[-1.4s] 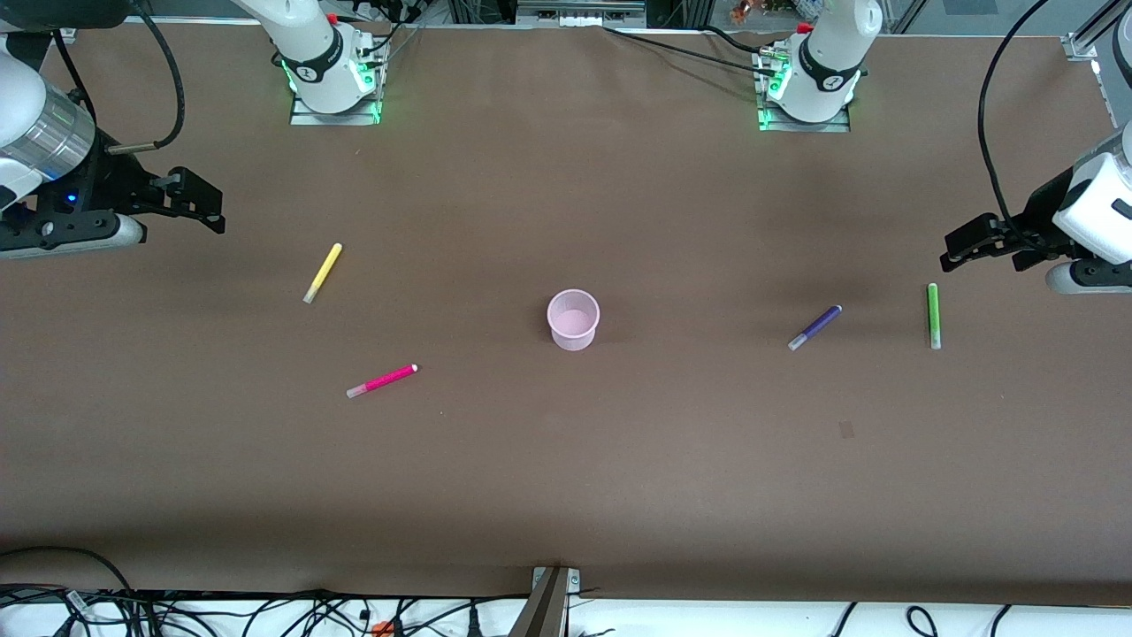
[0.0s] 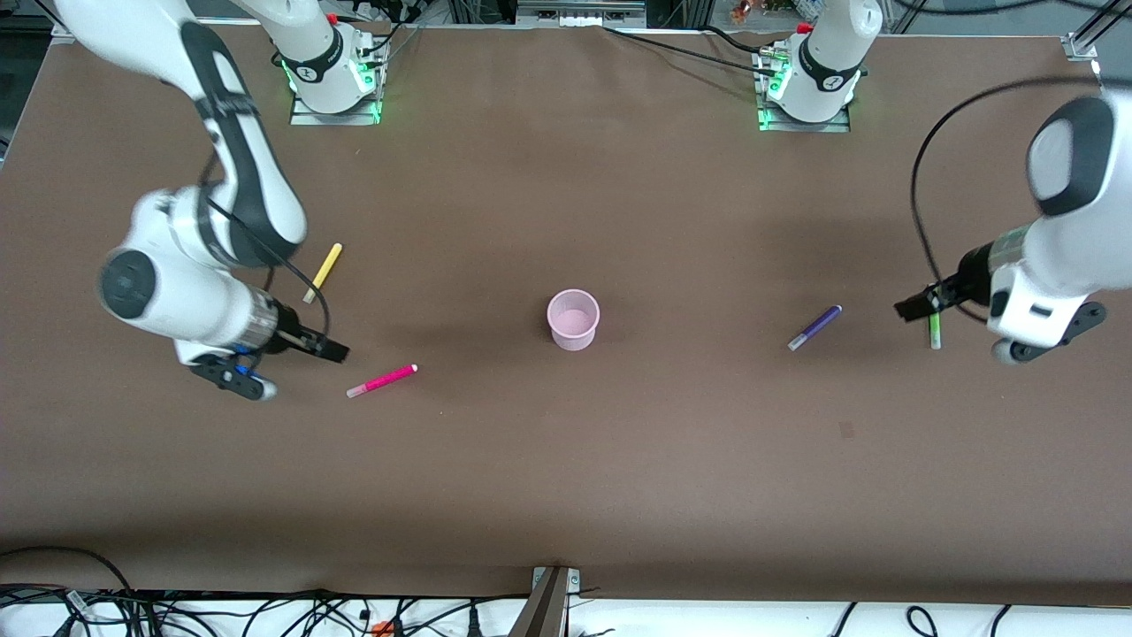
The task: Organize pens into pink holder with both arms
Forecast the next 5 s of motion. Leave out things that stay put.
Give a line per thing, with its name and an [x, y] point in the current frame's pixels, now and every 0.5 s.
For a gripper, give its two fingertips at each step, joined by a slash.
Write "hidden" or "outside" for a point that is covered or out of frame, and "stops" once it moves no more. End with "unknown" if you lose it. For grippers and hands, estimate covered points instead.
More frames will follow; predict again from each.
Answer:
pink pen: [382, 380] [382, 380] [382, 380] [385, 381] [403, 376] [466, 346] [529, 316] [582, 293] [580, 312] stops
purple pen: [815, 327] [815, 327] [815, 327] [815, 327] [816, 328] [816, 329] [817, 331] [818, 332] [815, 326] [744, 319] [662, 320]
robot's left gripper: [898, 310]/[948, 283] [874, 368]/[880, 317] [856, 355]/[840, 310] [848, 338]/[825, 297] [836, 337]/[814, 297] [832, 340]/[810, 301] [826, 336]/[814, 317] [832, 335]/[827, 327] [840, 333]/[837, 323] [771, 333]/[770, 323] [655, 324]/[657, 315]
robot's right gripper: [300, 334]/[343, 354] [371, 360]/[399, 389] [384, 361]/[405, 384] [391, 366]/[400, 377] [404, 367]/[409, 373] [479, 328]/[482, 337] [580, 290]/[583, 300] [602, 283]/[605, 292] [592, 289]/[600, 312] [477, 291]/[505, 330] [332, 280]/[380, 299]

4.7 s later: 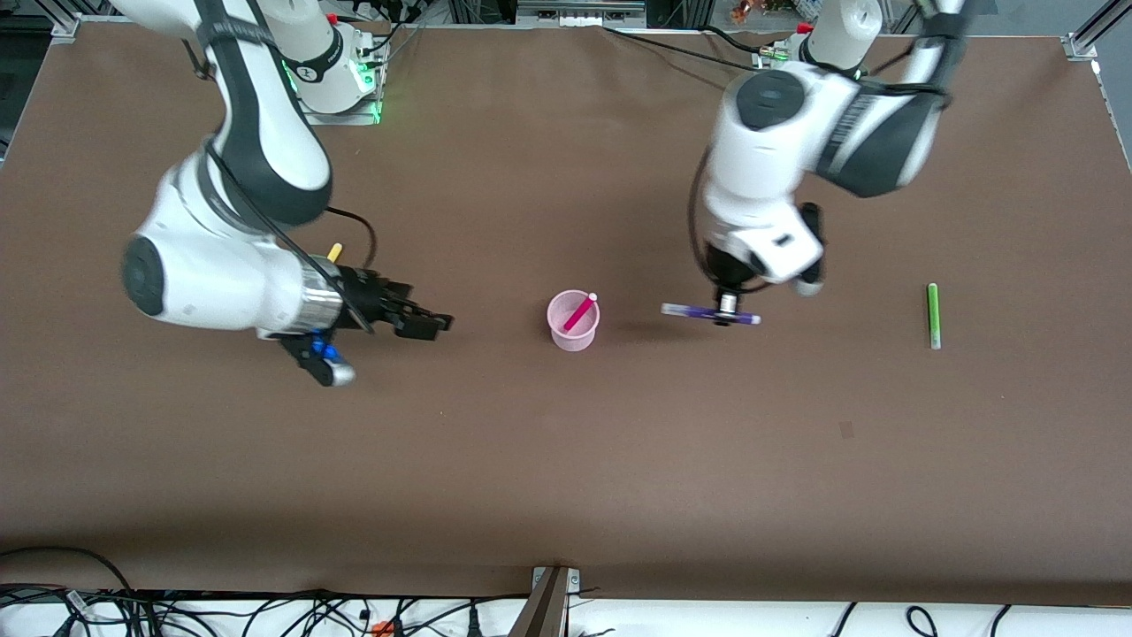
purple pen: [711, 315] [619, 324] [597, 317] [595, 320] [593, 323] [587, 326] [579, 328] stops
robot's left gripper: [719, 323]/[720, 314] [629, 333]/[633, 325] [606, 326]/[611, 319] [606, 321]/[612, 314] [599, 330]/[605, 324] [597, 331]/[603, 324] [590, 327]/[598, 318] [597, 354]/[619, 325] [728, 363]/[758, 315] [878, 308]/[932, 271] [930, 269]/[996, 258]
robot's right gripper: [411, 293]/[448, 322] [250, 259]/[304, 269] [165, 218]/[224, 220] [158, 203]/[223, 201] [134, 216]/[202, 214] [120, 216]/[191, 215] [125, 219]/[196, 218] stops

